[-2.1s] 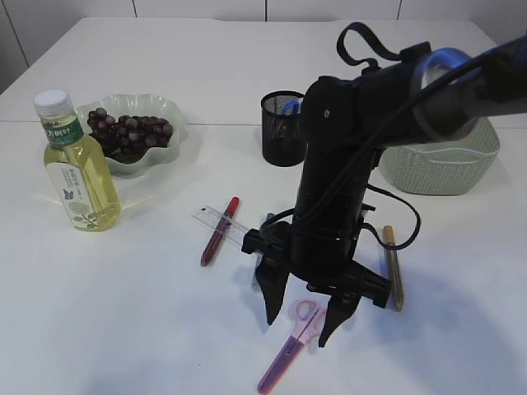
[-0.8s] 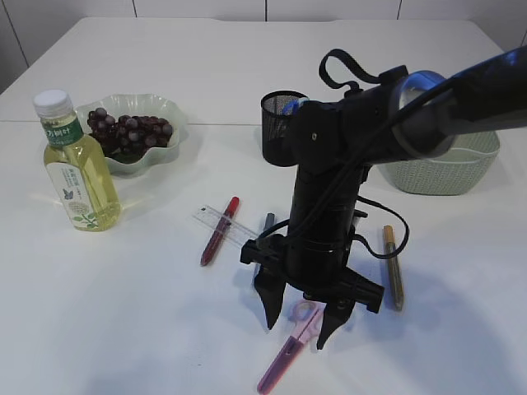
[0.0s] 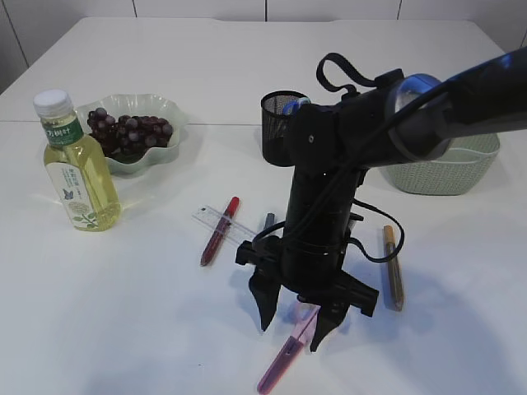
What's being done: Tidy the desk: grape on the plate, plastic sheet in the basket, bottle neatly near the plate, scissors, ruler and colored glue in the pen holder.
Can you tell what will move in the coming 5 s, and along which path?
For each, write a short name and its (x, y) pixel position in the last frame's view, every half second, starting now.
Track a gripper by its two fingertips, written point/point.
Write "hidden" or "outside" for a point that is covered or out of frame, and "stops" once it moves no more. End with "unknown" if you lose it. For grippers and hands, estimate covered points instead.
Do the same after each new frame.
pink scissors: (296, 342) (296, 342) (296, 342) (296, 342) (296, 342) (301, 332) (304, 327) (304, 323) (304, 327) stops
robot's right gripper: (267, 328)/(311, 347) (268, 327)/(313, 346) (270, 327)/(315, 346) (271, 330)/(313, 348) (278, 329)/(319, 344) (293, 322)/(329, 333) (292, 320)/(328, 331) (294, 313)/(329, 323) (294, 322)/(328, 332) (293, 321)/(322, 330) (296, 321)/(317, 328)

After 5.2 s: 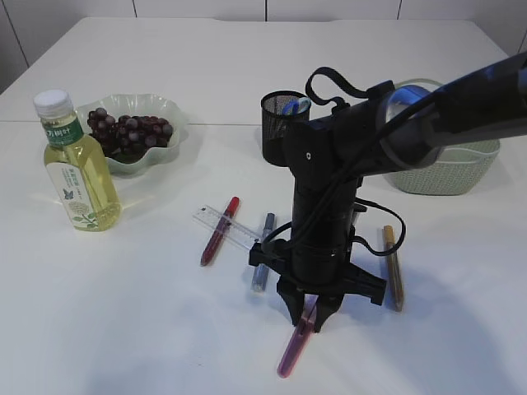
pink scissors: (303, 328) (311, 323) (314, 322) (313, 321) (312, 320) (311, 319) (316, 308) (318, 286) (308, 226) (297, 167) (294, 104)
robot's right gripper: (297, 322)/(316, 328) (307, 317)/(326, 322) (307, 317)/(328, 322) (306, 317)/(328, 322) (301, 321)/(319, 326) (303, 320)/(321, 323) (309, 314)/(327, 313) (308, 290)/(326, 288) (303, 248)/(320, 244) (289, 174)/(307, 170) (287, 106)/(304, 104)

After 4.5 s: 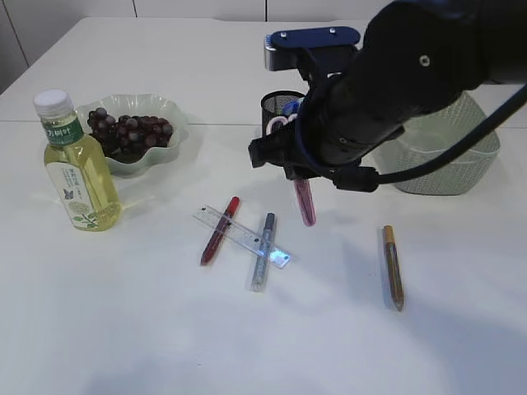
pink scissors: (296, 165) (294, 101) (291, 41) (273, 37) (278, 42) (283, 66) (286, 118) (289, 124) stops
robot's right gripper: (288, 170)/(305, 166) (287, 103)/(304, 100) (282, 49)/(297, 48) (267, 43)/(280, 41) (275, 50)/(287, 47) (279, 68)/(290, 65) (276, 67)/(292, 63) (281, 55)/(299, 50) (299, 66)/(317, 62) (289, 114)/(308, 111) (242, 157)/(273, 148)

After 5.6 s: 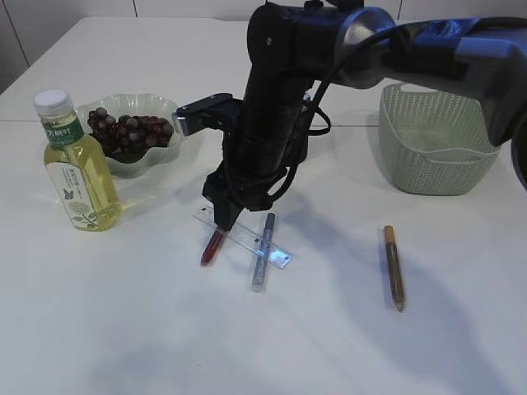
clear plastic ruler: (243, 237) (243, 237) (243, 237) (243, 238) (240, 239) (237, 221) (246, 204) (256, 187) (272, 133) (289, 70) (307, 7)
robot's right gripper: (223, 222)/(247, 203) (224, 234)/(245, 212) (223, 238)/(243, 217) (225, 250)/(245, 228) (234, 252)/(246, 239) (221, 220)/(235, 210) (221, 203)/(237, 195) (240, 182)/(257, 173) (263, 173)/(281, 162) (250, 96)/(270, 87) outside

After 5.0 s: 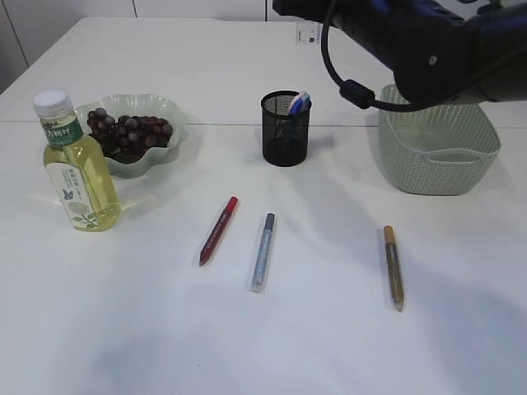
clear plastic ruler: (308, 2) (282, 23) (279, 51) (278, 63) (283, 61) (287, 70) (291, 92) (295, 113) stops
robot's right gripper: outside (268, 15)/(287, 11) (270, 48)/(288, 43) (266, 52)/(283, 48) (275, 50)/(292, 47) (275, 50)/(292, 47) (273, 58)/(291, 55) (267, 61)/(291, 59) (262, 21)/(287, 19) (290, 52)/(318, 48) (334, 76)/(367, 76)

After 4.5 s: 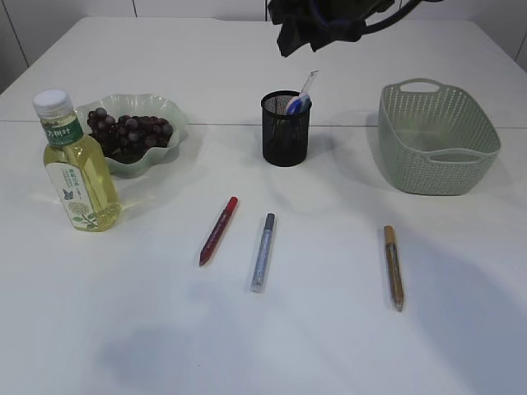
gold glitter glue pen: (394, 267) (394, 267) (394, 267) (394, 267) (394, 267) (394, 267) (394, 267) (390, 267) (380, 267) (365, 268) (344, 241)
robot's right gripper: (288, 51)/(315, 46) (334, 75)/(367, 75) (366, 166)/(401, 164) (393, 221)/(429, 219) (386, 245)/(420, 244) (373, 263)/(404, 262) (372, 263)/(403, 262) (372, 262)/(391, 262) (372, 262)/(383, 262) (360, 264)/(364, 264) (326, 230)/(330, 229)

